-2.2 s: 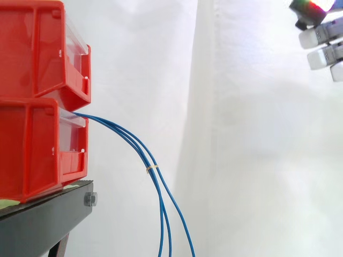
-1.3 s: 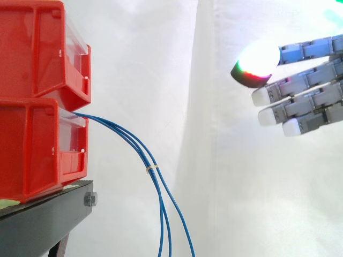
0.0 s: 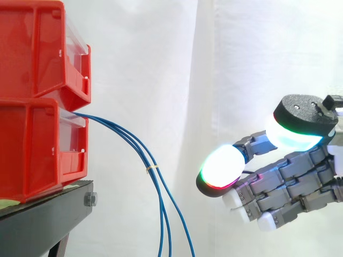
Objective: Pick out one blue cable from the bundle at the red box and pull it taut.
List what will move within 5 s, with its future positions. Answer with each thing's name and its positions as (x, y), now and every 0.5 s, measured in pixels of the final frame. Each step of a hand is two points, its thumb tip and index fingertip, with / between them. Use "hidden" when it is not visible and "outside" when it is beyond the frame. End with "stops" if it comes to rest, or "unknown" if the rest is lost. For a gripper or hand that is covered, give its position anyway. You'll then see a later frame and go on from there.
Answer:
blue cable: (153, 160) (153, 160) (153, 160) (153, 160) (153, 160) (153, 160) (153, 160) (153, 160) (155, 160) (158, 159) (162, 157)
blue cable: (148, 165) (148, 165) (148, 165) (148, 165) (148, 165) (148, 165) (148, 165) (149, 165) (152, 164) (156, 161) (160, 158)
blue cable: (147, 167) (147, 167) (147, 167) (147, 167) (147, 167) (147, 167) (147, 167) (147, 166) (150, 165) (154, 162) (159, 158)
five-fingered robot hand: (271, 133)/(207, 179) (237, 160)/(179, 202) (181, 186)/(125, 229) (174, 184)/(118, 229) (174, 161)/(117, 206) (172, 166)/(117, 211) (171, 172)/(116, 217) (169, 162)/(116, 206) (164, 167)/(122, 199) (165, 160)/(131, 193) (166, 150)/(140, 187)

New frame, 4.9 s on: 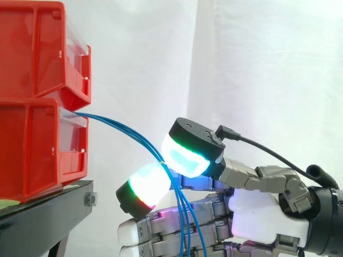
blue cable: (161, 158) (167, 155) (178, 151) (188, 147) (190, 146) (188, 147) (189, 146) (188, 146) (184, 147) (181, 149) (180, 149)
blue cable: (160, 159) (163, 156) (172, 150) (181, 144) (183, 142) (181, 143) (181, 142) (180, 142) (177, 144) (175, 146) (175, 146)
blue cable: (158, 159) (162, 155) (170, 149) (179, 143) (181, 141) (179, 142) (179, 141) (178, 141) (175, 143) (173, 145) (172, 146)
five-fingered robot hand: (167, 151)/(139, 188) (163, 147)/(141, 179) (170, 137)/(149, 169) (176, 127)/(156, 160) (178, 120)/(158, 158) (177, 126)/(156, 157) (178, 123)/(155, 156) (177, 122)/(154, 155) (181, 138)/(150, 158) (180, 137)/(149, 163) (175, 127)/(149, 166)

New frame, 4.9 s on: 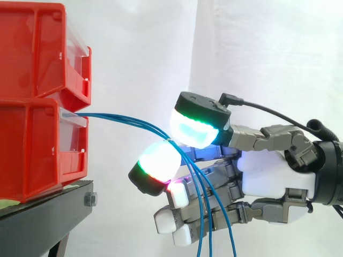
blue cable: (180, 149) (181, 149) (193, 146) (190, 146) (188, 146) (188, 146) (189, 145) (190, 143) (191, 142) (193, 141) (195, 140)
blue cable: (175, 146) (175, 146) (185, 141) (183, 141) (181, 142) (181, 142) (183, 140) (184, 138) (186, 137) (187, 135) (190, 134)
blue cable: (173, 146) (172, 146) (182, 140) (180, 140) (179, 140) (178, 141) (177, 142) stops
five-fingered robot hand: (175, 125)/(149, 167) (175, 134)/(148, 164) (184, 138)/(159, 155) (177, 126)/(157, 158) (174, 123)/(157, 160) (176, 123)/(158, 159) (177, 117)/(159, 158) (178, 112)/(161, 156) (179, 112)/(163, 155) (181, 116)/(166, 154) (183, 122)/(168, 153)

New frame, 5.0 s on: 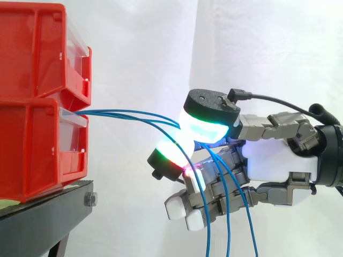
blue cable: (190, 134) (189, 134) (190, 134) (173, 145) (157, 156) (151, 161) (148, 163) stops
blue cable: (176, 143) (176, 143) (177, 143) (165, 151) (152, 159) (148, 162) (145, 164) stops
five-fingered robot hand: (183, 122)/(168, 153) (183, 102)/(168, 153) (178, 116)/(168, 153) (183, 119)/(169, 152) (188, 121)/(169, 150) (184, 118)/(170, 150) (179, 112)/(170, 150) (180, 114)/(170, 151) (181, 116)/(169, 149) (181, 118)/(170, 152) (184, 120)/(172, 152)

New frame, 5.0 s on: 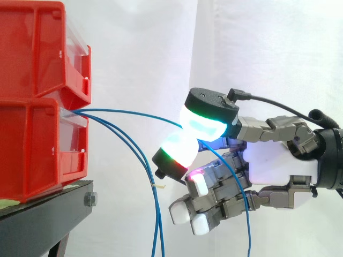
five-fingered robot hand: (184, 120)/(172, 152) (188, 123)/(173, 153) (185, 113)/(173, 153) (183, 122)/(173, 153) (183, 122)/(173, 153) (184, 122)/(173, 154) (184, 122)/(173, 154) (185, 121)/(174, 154) (187, 119)/(175, 155) (185, 114)/(174, 157) (180, 124)/(174, 158)

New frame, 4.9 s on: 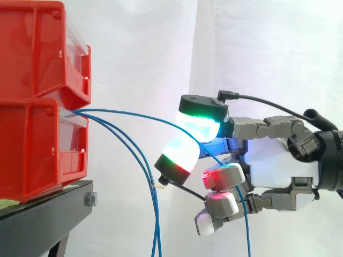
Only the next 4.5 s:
blue cable: (196, 140) (196, 140) (196, 141) (198, 143) (202, 143) (203, 143) (203, 142) (205, 142) (208, 141) (211, 141)
five-fingered robot hand: (180, 125)/(174, 157) (181, 122)/(174, 158) (183, 122)/(174, 159) (184, 123)/(174, 158) (183, 123)/(174, 154) (186, 117)/(175, 154) (189, 110)/(175, 154) (189, 111)/(177, 153) (188, 115)/(179, 152) (188, 118)/(181, 150)

